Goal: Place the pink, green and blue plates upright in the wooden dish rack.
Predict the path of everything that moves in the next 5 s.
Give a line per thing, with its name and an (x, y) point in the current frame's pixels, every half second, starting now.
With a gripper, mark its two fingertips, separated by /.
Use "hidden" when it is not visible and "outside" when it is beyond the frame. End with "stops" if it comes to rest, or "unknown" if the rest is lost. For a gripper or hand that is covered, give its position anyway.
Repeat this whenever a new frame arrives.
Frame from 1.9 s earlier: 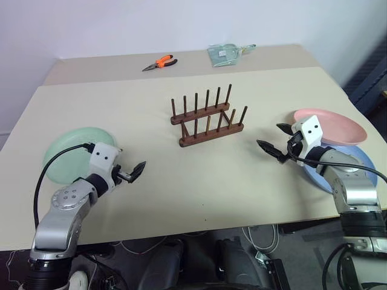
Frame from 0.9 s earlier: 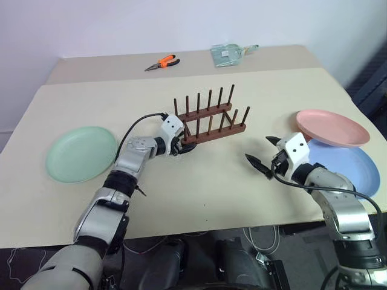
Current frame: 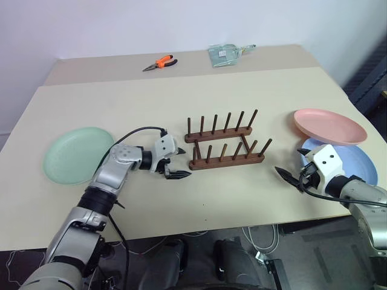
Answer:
wooden dish rack: (225, 145) (226, 137) (228, 130) (229, 124) (230, 124) stops
pink plate: (330, 126) (332, 127) (334, 128) (335, 129) (336, 124) (324, 97) (272, 67) (272, 87) (268, 101) stops
green plate: (79, 155) (81, 154) (84, 154) (85, 153) (86, 152) (86, 152) (87, 151) (86, 152) (86, 152) (89, 150) (97, 143)
blue plate: (339, 167) (340, 167) (342, 168) (343, 169) (345, 170) (345, 169) (347, 170) (346, 169) (346, 169) stops
left gripper: (192, 173)/(186, 152) (196, 165)/(191, 149) (200, 156)/(196, 147) (204, 154)/(201, 151) (220, 159)/(217, 155) (214, 156)/(211, 153) (206, 148)/(203, 145) (205, 146)/(200, 141) (168, 140)/(147, 132) (49, 134)/(20, 151) (72, 152)/(62, 152)
right gripper: (275, 167)/(297, 150) (269, 162)/(289, 144) (264, 157)/(282, 139) (274, 149)/(292, 125) (320, 142)/(331, 129) (324, 120)/(328, 116) (266, 82)/(273, 79) (269, 86)/(282, 81) (271, 82)/(303, 64) (207, 129)/(222, 94) (204, 132)/(217, 99)

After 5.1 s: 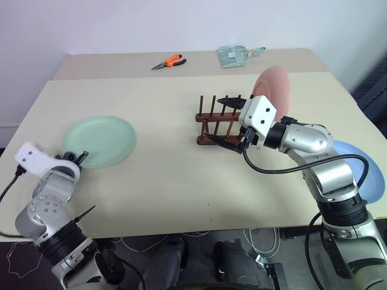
wooden dish rack: (233, 124) (227, 124) (226, 124) (227, 124) (224, 124) (225, 124) (227, 124) (228, 124) (229, 124) (229, 124) (226, 124)
pink plate: (270, 101) (264, 100) (262, 100) (264, 100) (261, 100) (262, 100) (263, 100) (264, 101) (266, 101) (266, 101) (262, 100)
green plate: (99, 142) (182, 70) (189, 85) (225, 47) (241, 77) (239, 87) (237, 94) (236, 101) (237, 101) (237, 101) (233, 101)
blue plate: (348, 172) (343, 168) (340, 167) (342, 168) (339, 166) (341, 167) (342, 167) (344, 168) (355, 108) (366, 33) (295, 39)
left gripper: (76, 156)/(70, 152) (148, 66)/(146, 60) (164, 69)/(163, 65) (114, 69)/(80, 71) (189, 148)/(169, 134) (194, 152)/(175, 136) (199, 155)/(180, 138) (203, 158)/(186, 141) (200, 157)/(183, 140) (197, 154)/(180, 138) (180, 142)/(161, 128)
right gripper: (203, 133)/(216, 100) (188, 129)/(197, 94) (197, 118)/(195, 111) (219, 80)/(233, 77) (232, 86)/(239, 86) (249, 106)/(259, 106) (273, 128)/(284, 127) (296, 149)/(308, 149) (311, 109)/(322, 107) (334, 51)/(343, 48) (274, 24)/(283, 24)

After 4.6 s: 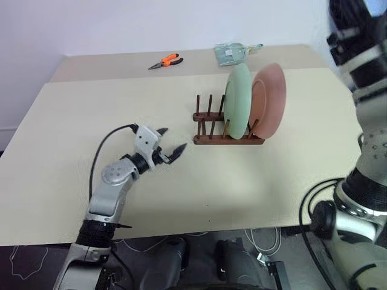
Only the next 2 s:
wooden dish rack: (229, 124) (225, 124) stops
pink plate: (266, 101) (261, 100) stops
green plate: (237, 101) (232, 101) stops
blue plate: (372, 5) (276, 47) (199, 85) (198, 101) (201, 101)
left gripper: (187, 143)/(169, 128) (178, 142)/(159, 128) (171, 142)/(151, 128) (168, 144)/(148, 130) (145, 154)/(124, 142)
right gripper: (333, 0)/(345, 0) (260, 30)/(267, 30) (200, 53)/(205, 53) (205, 50)/(217, 45) (259, 107)/(276, 94)

